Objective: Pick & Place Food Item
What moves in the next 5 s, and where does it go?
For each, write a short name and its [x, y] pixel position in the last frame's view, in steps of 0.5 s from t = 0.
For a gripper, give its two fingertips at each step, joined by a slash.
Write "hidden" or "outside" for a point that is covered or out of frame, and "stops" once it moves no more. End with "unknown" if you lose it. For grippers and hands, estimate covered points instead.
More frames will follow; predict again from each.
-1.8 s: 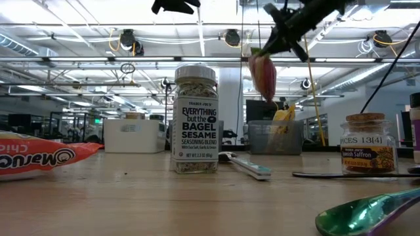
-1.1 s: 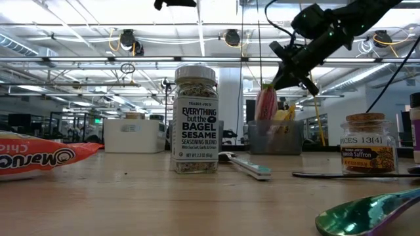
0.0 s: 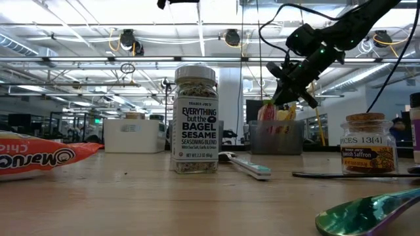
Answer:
robot's left gripper: outside outside outside outside outside outside outside [143, 2]/outside stops
robot's right gripper: [271, 106]/[271, 106] [274, 107]/[274, 107] [275, 109]/[275, 109] [273, 107]/[274, 107] [270, 102]/[275, 106] [262, 65]/[266, 72] [246, 7]/[246, 17] outside/[238, 8] outside/[238, 2] [239, 2]/[238, 14] outside/[238, 6]

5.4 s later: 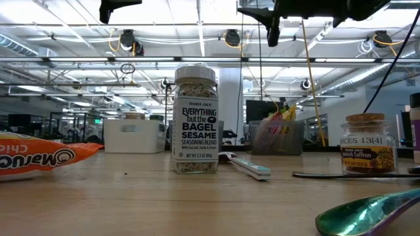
robot's left gripper: [143, 2]/outside [143, 1]/outside outside outside [125, 9]/outside [137, 5]/outside outside outside outside stops
robot's right gripper: outside/[238, 9] [239, 7]/[240, 18] [239, 10]/[241, 21] [238, 1]/[239, 13] outside outside outside [368, 7]/[313, 39] [395, 70]/[327, 90] [403, 117]/[334, 122] [404, 139]/[335, 140]

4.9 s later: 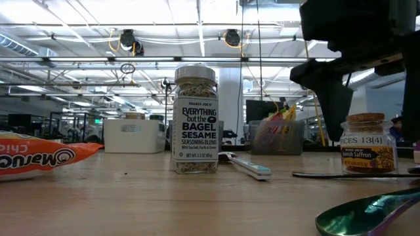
corked glass saffron jar: [368, 147] [368, 147] [366, 147] [362, 146] [357, 146] [352, 146] [349, 146] [347, 146] [342, 132] [319, 59] hidden
robot's right gripper: [406, 140]/[337, 140] [387, 138]/[329, 139] [384, 138]/[330, 139] [397, 145]/[347, 151] [383, 132]/[348, 147] [364, 142]/[335, 151] [358, 166]/[332, 168] [345, 166]/[328, 168] [342, 164]/[327, 167] [310, 50]/[297, 75] outside

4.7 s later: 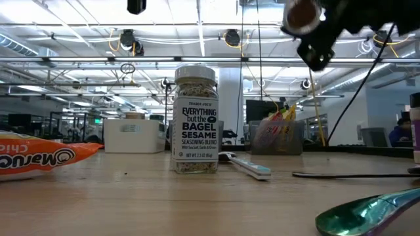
robot's right gripper: outside/[282, 27] outside outside outside outside outside outside outside outside outside outside

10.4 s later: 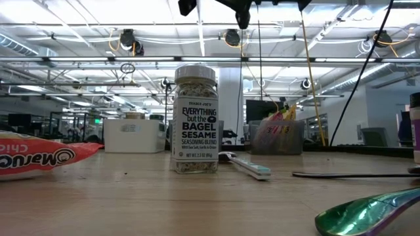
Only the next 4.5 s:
corked glass saffron jar: hidden hidden [160, 33] [140, 58] [125, 87] [131, 105] [135, 113] [141, 117] [137, 120] [131, 124]
robot's left gripper: outside outside [173, 25]/[176, 14] [139, 60]/[143, 53] [128, 90]/[135, 83] [128, 103]/[137, 99] [131, 113]/[142, 111] [141, 116]/[151, 114] [138, 117]/[146, 115] [125, 124]/[134, 124]
robot's right gripper: outside outside/[213, 3] outside/[216, 12] outside/[217, 17] [212, 7]/[216, 29] [222, 24]/[226, 46] [224, 29]/[227, 50] [225, 33]/[228, 55] [225, 37]/[228, 58] [225, 37]/[228, 58]

